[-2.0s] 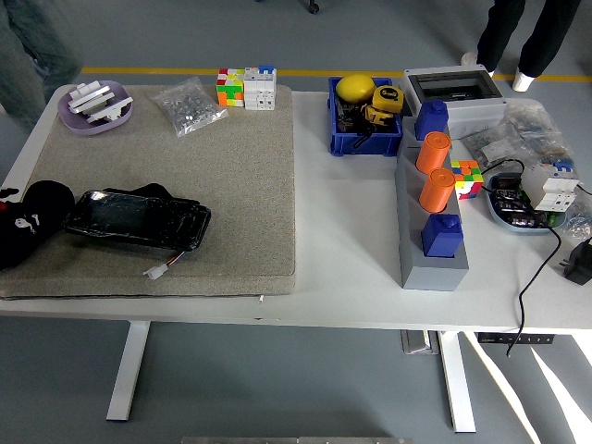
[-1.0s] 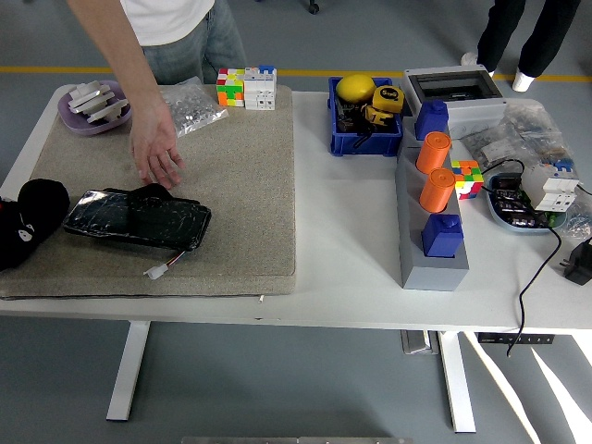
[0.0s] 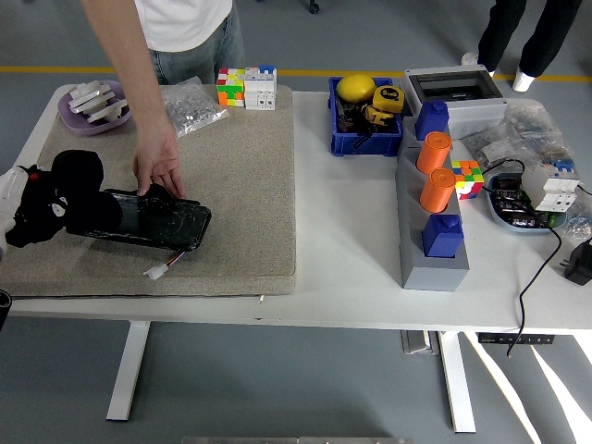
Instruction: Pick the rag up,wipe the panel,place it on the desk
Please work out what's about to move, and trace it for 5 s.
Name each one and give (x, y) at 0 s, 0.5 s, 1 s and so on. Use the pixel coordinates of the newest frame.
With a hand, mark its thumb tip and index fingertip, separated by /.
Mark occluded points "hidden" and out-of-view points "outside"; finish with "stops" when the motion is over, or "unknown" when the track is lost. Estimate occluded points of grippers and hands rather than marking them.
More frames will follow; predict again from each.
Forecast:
black rag: (65, 199) (82, 201) (119, 205) (159, 216) (185, 221) (170, 220) (131, 213) (93, 210) (75, 210) (79, 209) (115, 211)
left robot hand: (78, 202)/(61, 178) (94, 204)/(78, 180) (131, 213)/(117, 188) (172, 226)/(163, 199) (200, 235)/(194, 208) (186, 232)/(179, 204) (145, 223)/(133, 197) (108, 218)/(92, 193) (91, 216)/(74, 192) (93, 215)/(77, 191) (125, 219)/(111, 193)

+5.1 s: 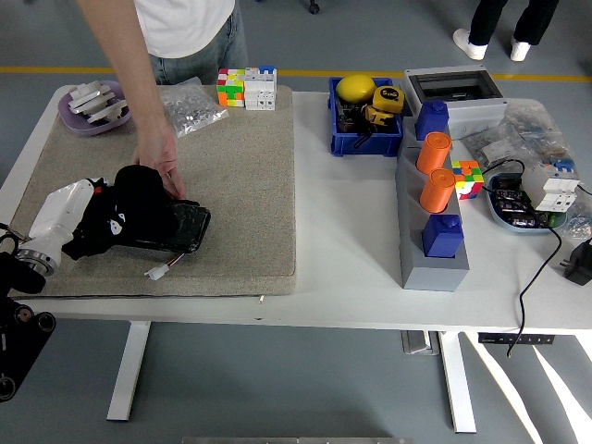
black rag: (127, 212) (169, 224) (189, 226) (157, 220) (115, 213) (72, 211) (82, 211) (116, 210) (165, 221) (190, 223) (169, 219)
left robot hand: (135, 220)/(122, 194) (183, 236)/(177, 208) (203, 241)/(198, 213) (172, 231)/(163, 204) (128, 223)/(115, 196) (88, 217)/(72, 193) (95, 218)/(81, 193) (125, 218)/(114, 192) (179, 233)/(175, 205) (205, 237)/(202, 209) (184, 232)/(179, 204)

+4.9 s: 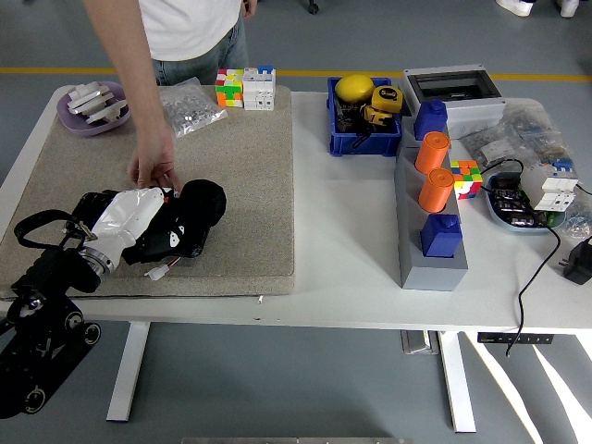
black rag: (179, 221) (131, 213) (81, 213) (45, 214) (24, 216) (29, 225) stops
left robot hand: (194, 234)/(190, 206) (144, 223)/(134, 197) (96, 220)/(81, 196) (62, 220)/(45, 196) (42, 222)/(23, 198) (49, 231)/(30, 208) (52, 217)/(24, 173) (49, 179)/(18, 144) (45, 167)/(23, 144) (37, 172)/(17, 151) (35, 177)/(14, 156)
human hand on the right: (247, 10)/(245, 19) (248, 11)/(245, 19) (249, 11)/(246, 19) (250, 11)/(247, 19) (250, 9)/(247, 18) (250, 3)/(250, 8) (238, 33)/(252, 43) outside outside outside outside

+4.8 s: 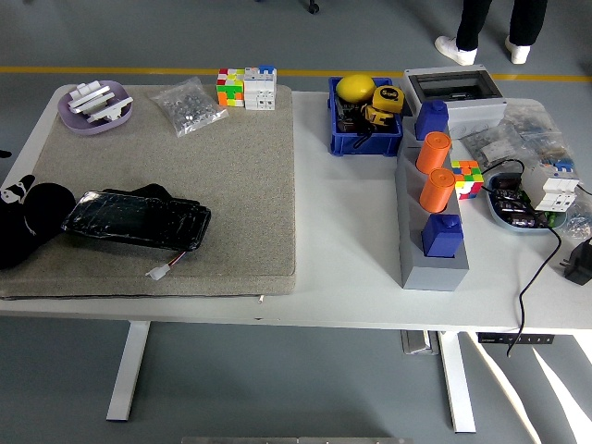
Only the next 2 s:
left robot hand: (32, 177)/(11, 154) (39, 178)/(18, 157) stops

